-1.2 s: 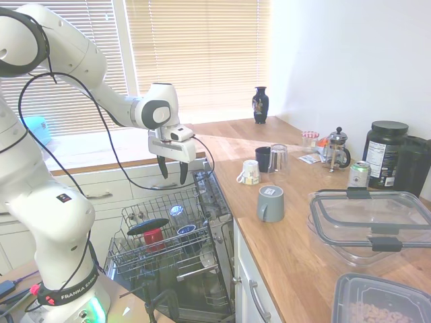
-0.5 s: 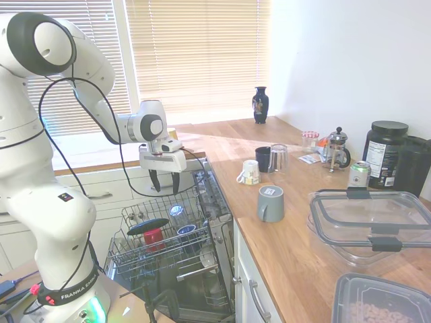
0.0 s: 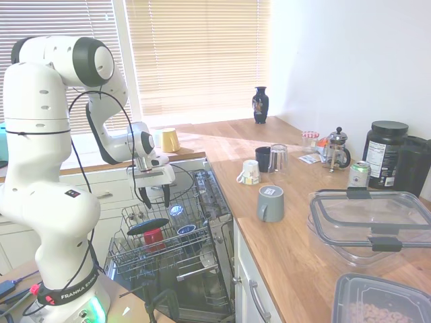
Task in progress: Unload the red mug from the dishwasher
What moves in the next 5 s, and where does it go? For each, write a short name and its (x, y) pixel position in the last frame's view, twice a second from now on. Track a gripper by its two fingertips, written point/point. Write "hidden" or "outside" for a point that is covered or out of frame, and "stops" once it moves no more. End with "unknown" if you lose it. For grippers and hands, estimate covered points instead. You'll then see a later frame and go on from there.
red mug: (154, 240) (154, 240) (154, 240) (154, 240) (154, 240) (155, 239) (155, 239) (156, 238) (159, 223) (164, 197) (178, 162)
gripper: (167, 205)/(151, 206) (165, 221)/(147, 223) (161, 226)/(143, 230) (164, 235)/(146, 239) (164, 241)/(146, 245) (162, 243)/(146, 246) (158, 245)/(148, 247) (157, 247)/(153, 248) (155, 238)/(154, 238) (162, 206)/(162, 206) (176, 169)/(175, 169)

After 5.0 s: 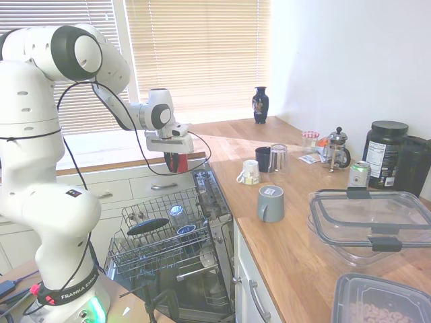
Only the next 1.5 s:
red mug: (178, 162) (195, 161) (211, 161) (228, 160)
gripper: (176, 169)/(175, 169) (199, 160)/(198, 160) (216, 164)/(215, 164) (221, 169)/(221, 169)

